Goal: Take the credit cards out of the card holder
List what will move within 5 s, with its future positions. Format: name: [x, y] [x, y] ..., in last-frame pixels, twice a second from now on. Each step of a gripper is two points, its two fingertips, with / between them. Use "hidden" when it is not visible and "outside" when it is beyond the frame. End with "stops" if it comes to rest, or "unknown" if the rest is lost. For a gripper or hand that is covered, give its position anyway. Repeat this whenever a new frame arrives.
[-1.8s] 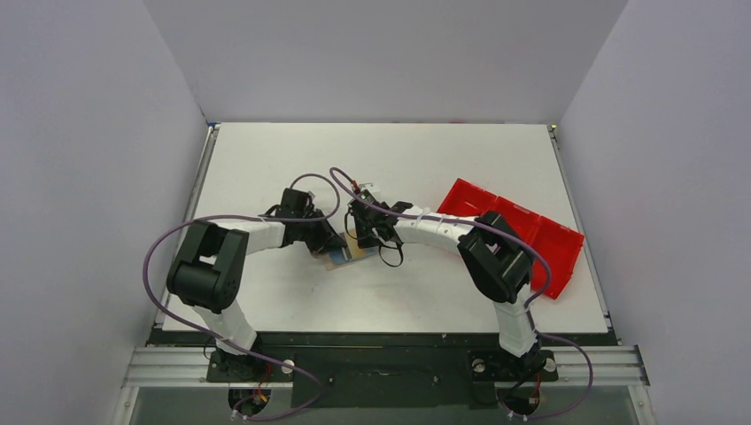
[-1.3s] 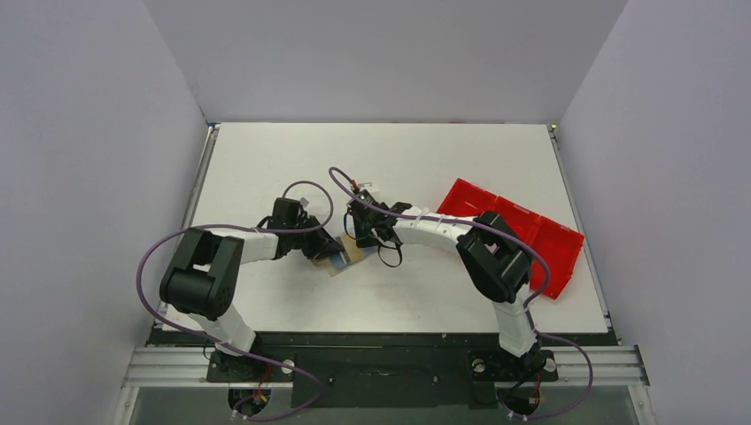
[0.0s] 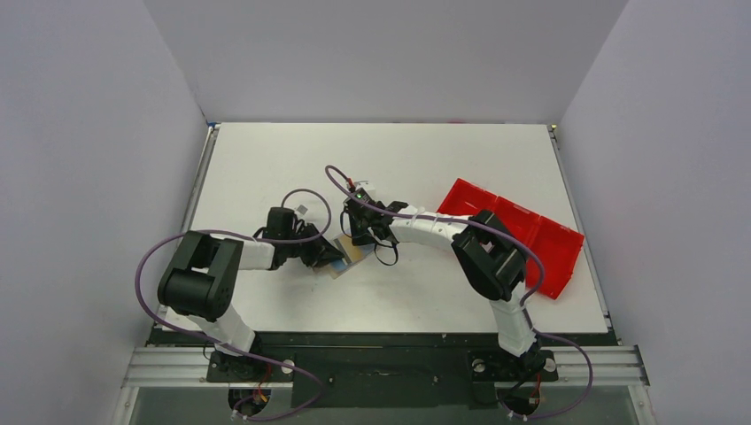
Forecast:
gold card with black stripe: [351, 248] [350, 249] [345, 250] [344, 250] [336, 252] [331, 250] [326, 244] [333, 223] [346, 193] stops
robot's left gripper: [342, 256]/[343, 256] [342, 256]/[342, 256] [337, 257]/[337, 257] [335, 258]/[335, 258] [326, 257]/[326, 257] [320, 260]/[320, 260] [318, 246]/[318, 246] [326, 225]/[326, 225] [336, 197]/[336, 197] stops
robot's right gripper: [355, 240]/[355, 240] [354, 240]/[354, 240] [353, 239]/[353, 239] [353, 239]/[353, 239] [352, 239]/[352, 239] [352, 239]/[352, 239] [358, 236]/[368, 235] [358, 210]/[374, 212] [353, 203]/[362, 210] [363, 196]/[370, 204] [370, 189]/[376, 198]

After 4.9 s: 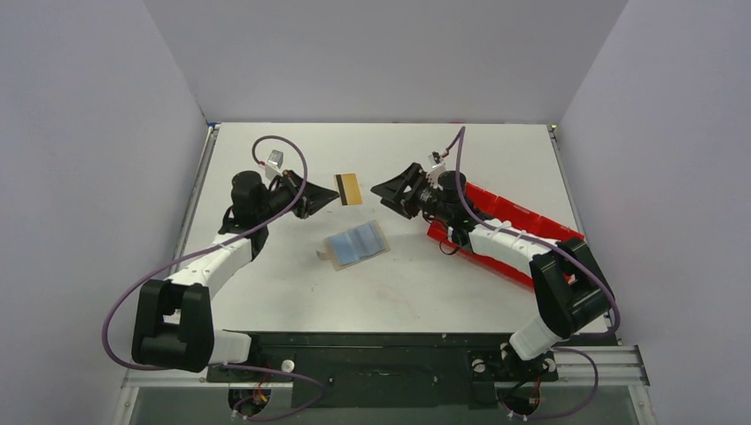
gold card with black stripe: [349, 189] [357, 191] [364, 196] [396, 197] [489, 235] hidden hidden hidden hidden hidden [536, 264]
robot's left gripper: [338, 193]/[338, 193] [346, 197]/[346, 197] [348, 201]/[349, 199] [341, 213]/[347, 208] [339, 230]/[347, 226] [340, 233]/[349, 229] [341, 232]/[350, 228] [347, 227]/[356, 223] stops
robot's right gripper: [372, 190]/[379, 199] [357, 191]/[360, 195] [360, 196]/[360, 196] [396, 200]/[396, 200] [490, 229]/[490, 229] [556, 266]/[556, 266] [559, 270]/[559, 270] [562, 256]/[562, 256] [554, 259]/[554, 259] [544, 246]/[555, 258] [530, 229]/[547, 245]

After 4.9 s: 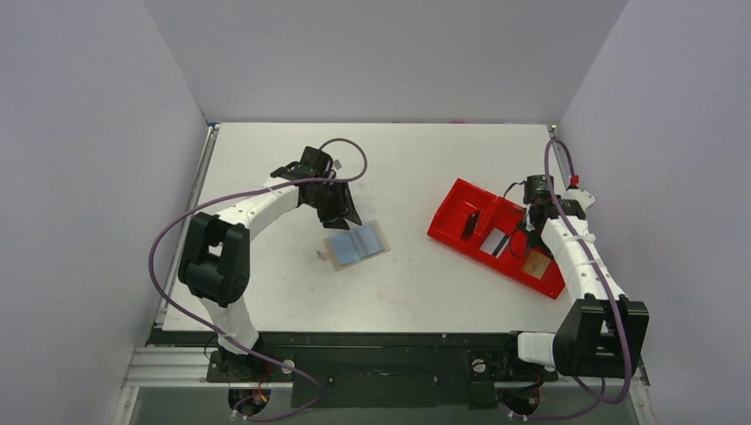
robot's left gripper: [351, 226]/[360, 223] [344, 226]/[353, 222] [339, 235]/[348, 231] [344, 237]/[352, 233] [343, 242]/[351, 239] [343, 242]/[351, 239] [343, 242]/[348, 240] stops
robot's right gripper: [534, 235]/[550, 250] [473, 202]/[494, 213] [421, 206]/[442, 212] [410, 208]/[430, 214] [405, 208]/[424, 213] [403, 210]/[422, 215] [396, 213]/[413, 216] [376, 233]/[376, 233] [373, 238]/[373, 238] [366, 242]/[366, 242] [353, 245]/[353, 245]

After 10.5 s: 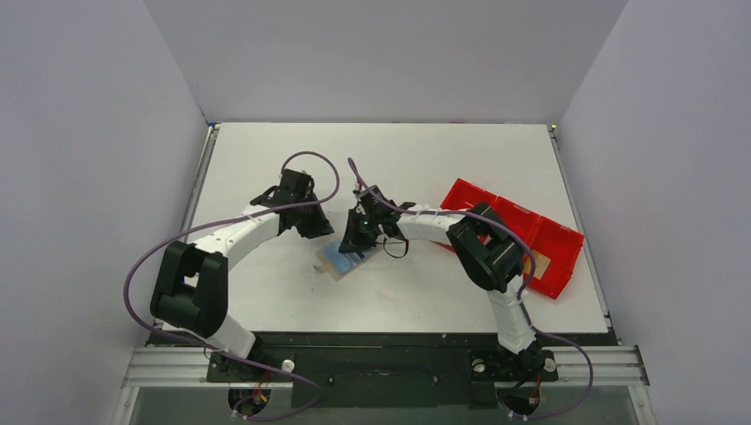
robot's left gripper: [331, 231]/[332, 230] [330, 237]/[331, 236] [332, 238]/[334, 237] [341, 247]/[342, 246] [345, 248]/[349, 245] [346, 248]/[351, 244] [348, 247]/[352, 244] [348, 244]/[350, 242] [346, 247]/[347, 245] [345, 251]/[347, 249] [343, 255]/[344, 253]
robot's right gripper: [339, 251]/[340, 251] [344, 251]/[344, 251] [346, 257]/[347, 257] [346, 257]/[348, 257] [371, 234]/[379, 234] [370, 241]/[374, 241] [371, 246]/[372, 245] [365, 250]/[365, 250] stops

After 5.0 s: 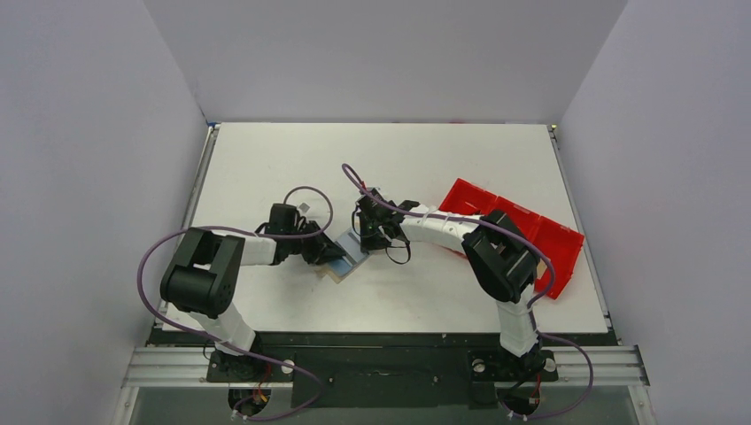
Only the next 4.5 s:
grey card with black stripe: [352, 247] [351, 248] [349, 248] [348, 248] [347, 249] [343, 251] [338, 253] [336, 256] [329, 261] [330, 262]
robot's left gripper: [343, 255]/[344, 253] [343, 254]/[343, 254] [340, 256]/[340, 256] [338, 258]/[338, 258] [336, 259]/[336, 259] [333, 260]/[333, 260] [328, 262]/[328, 262] [327, 263]/[327, 263] [318, 267]/[318, 267] [320, 265]/[321, 264]

